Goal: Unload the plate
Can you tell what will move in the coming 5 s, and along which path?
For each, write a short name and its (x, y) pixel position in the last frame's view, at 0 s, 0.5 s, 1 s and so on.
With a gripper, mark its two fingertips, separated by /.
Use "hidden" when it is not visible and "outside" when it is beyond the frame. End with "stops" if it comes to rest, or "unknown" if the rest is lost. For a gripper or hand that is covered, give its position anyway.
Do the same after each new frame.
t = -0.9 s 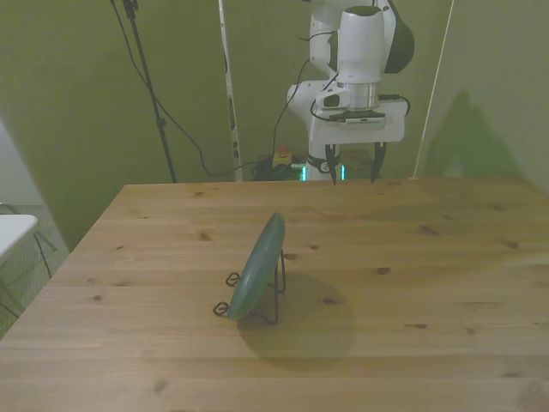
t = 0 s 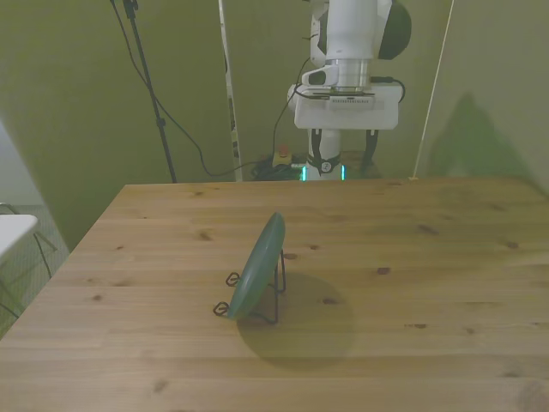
green plate: (257, 267) (257, 267) (257, 267) (257, 267) (257, 267) (257, 267) (257, 267) (257, 267) (257, 267) (257, 267) (245, 259)
black wire plate stand: (256, 289) (256, 289) (256, 289) (256, 289) (256, 289) (256, 289) (256, 289) (256, 289) (256, 289) (256, 289) (240, 286)
gripper: (321, 171)/(360, 172) (311, 164)/(355, 167) (281, 152)/(328, 157) (233, 167)/(280, 175) (228, 181)/(279, 188) (257, 202)/(311, 208) (260, 206)/(313, 217) (256, 217)/(306, 229) (253, 223)/(303, 236) (252, 224)/(302, 237) (264, 229)/(290, 236)

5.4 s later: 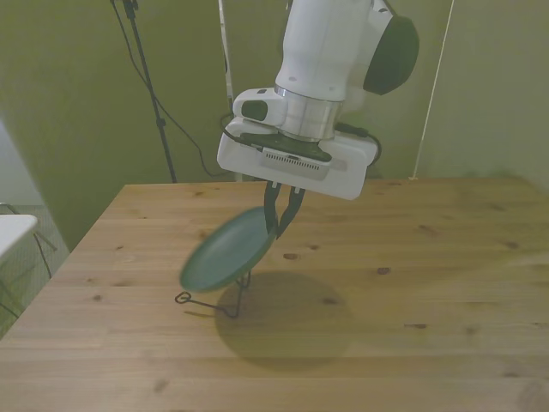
green plate: (228, 249) (219, 234) (248, 208) (280, 198) (299, 205) (318, 212) (318, 218) (314, 224) (310, 230) (309, 233) (309, 237)
gripper: (269, 231)/(281, 234) (271, 228)/(271, 228) (292, 190)/(292, 190) (386, 161)/(386, 161) (413, 171)/(413, 171) (366, 187)/(366, 187) (356, 205)/(356, 205) (347, 214)/(347, 214) stops

